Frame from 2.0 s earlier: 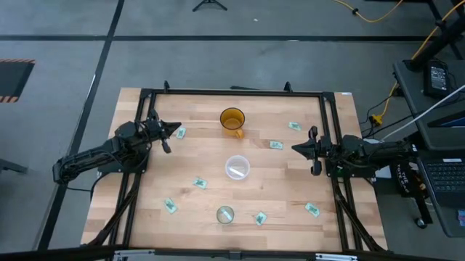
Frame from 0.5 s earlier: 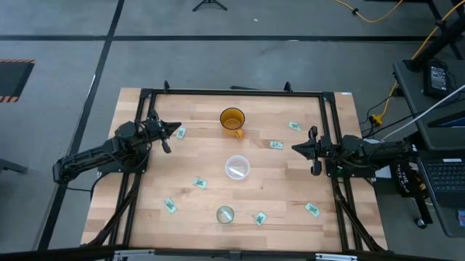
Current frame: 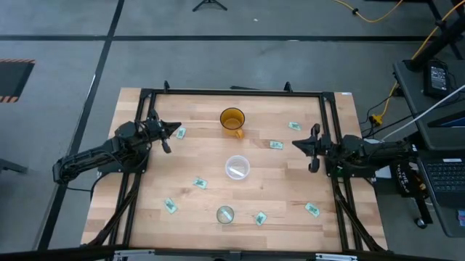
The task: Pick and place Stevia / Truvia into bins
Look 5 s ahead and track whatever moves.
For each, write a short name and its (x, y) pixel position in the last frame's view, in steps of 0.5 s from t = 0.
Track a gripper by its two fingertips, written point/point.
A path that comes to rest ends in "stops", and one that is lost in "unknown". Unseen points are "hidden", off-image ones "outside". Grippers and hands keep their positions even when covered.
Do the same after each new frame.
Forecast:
robot's left gripper: (181, 124)/(181, 124) (180, 122)/(180, 122) (188, 121)/(188, 121) (196, 120)/(197, 120) (202, 120)/(202, 120) stops
robot's right gripper: (293, 142)/(293, 142) (294, 133)/(294, 133) (291, 128)/(291, 128) (291, 123)/(292, 123) (288, 129)/(288, 128) (294, 128)/(297, 127) (293, 127)/(300, 125) stops

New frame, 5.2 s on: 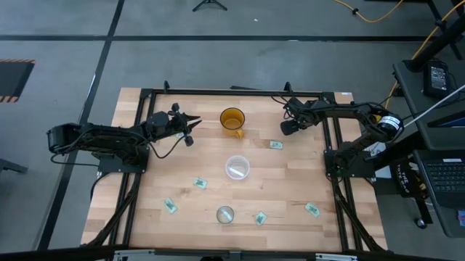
green sweetener packet: hidden hidden hidden hidden (279, 126) (271, 133) (261, 145) (250, 153) (243, 158) (241, 162) (238, 166)
robot's left gripper: (201, 117)/(202, 120) (201, 118)/(202, 120) (201, 117)/(202, 119) (200, 117)/(202, 120) (200, 118)/(201, 120) (201, 119)/(202, 121) (206, 141)/(206, 142) (206, 149)/(206, 149) stops
robot's right gripper: (294, 129)/(300, 127) (297, 128)/(297, 128) (291, 124)/(291, 124) (287, 117)/(287, 117) (281, 125)/(281, 125) (271, 132)/(271, 132) (262, 143)/(262, 143) (249, 155)/(249, 155) (243, 157)/(243, 157) (242, 160)/(242, 160) (238, 163)/(238, 163)

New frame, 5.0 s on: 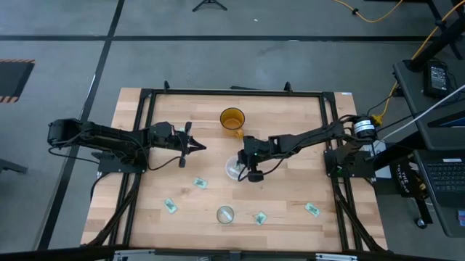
robot's left gripper: (207, 148)/(207, 148) (207, 148)/(207, 148) (207, 148)/(207, 148) (207, 148)/(207, 148) (207, 147)/(207, 148) (204, 118)/(207, 124) (201, 114)/(206, 121) (181, 119)/(188, 123) (178, 129)/(185, 133) (176, 134)/(183, 139) (182, 133)/(189, 137)
robot's right gripper: (238, 163)/(238, 163) (238, 163)/(238, 163) (238, 165)/(238, 161) (244, 154)/(244, 151) (250, 142)/(249, 141) (252, 138)/(252, 137) (252, 138)/(252, 137) (253, 133)/(253, 133) stops

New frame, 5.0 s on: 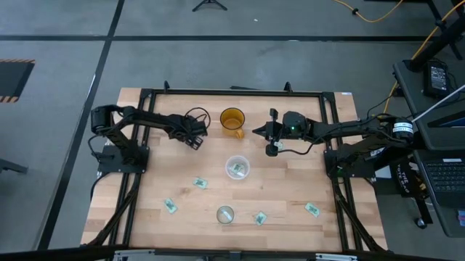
green sweetener packet: hidden hidden hidden hidden hidden hidden (206, 150) (203, 158) (217, 167) (234, 167) (235, 166)
robot's left gripper: (182, 133)/(189, 137) (182, 135)/(188, 139) (183, 137)/(188, 140) (187, 139)/(187, 140) (191, 140)/(191, 140) (200, 140)/(200, 140) (205, 154)/(205, 154) (203, 162)/(203, 162) (217, 170)/(217, 170) (235, 172)/(235, 172) (236, 165)/(236, 165)

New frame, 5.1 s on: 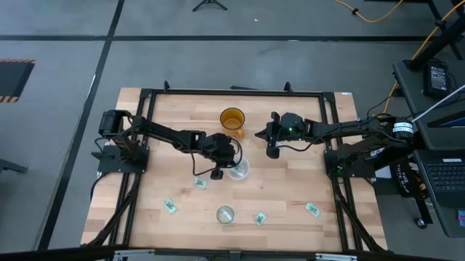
robot's left gripper: (236, 165)/(236, 165) (236, 164)/(236, 165) (235, 164)/(234, 167) (223, 165)/(223, 165) (215, 160)/(215, 160) (212, 150)/(212, 150) stops
robot's right gripper: (255, 136)/(255, 135) (255, 136)/(255, 135) (255, 136)/(255, 136) (262, 138)/(262, 138) (263, 140)/(264, 138) (267, 143)/(270, 138) (270, 146)/(273, 139) (269, 146)/(272, 140) (271, 146)/(274, 140) (271, 143)/(273, 139) (270, 140)/(270, 140)

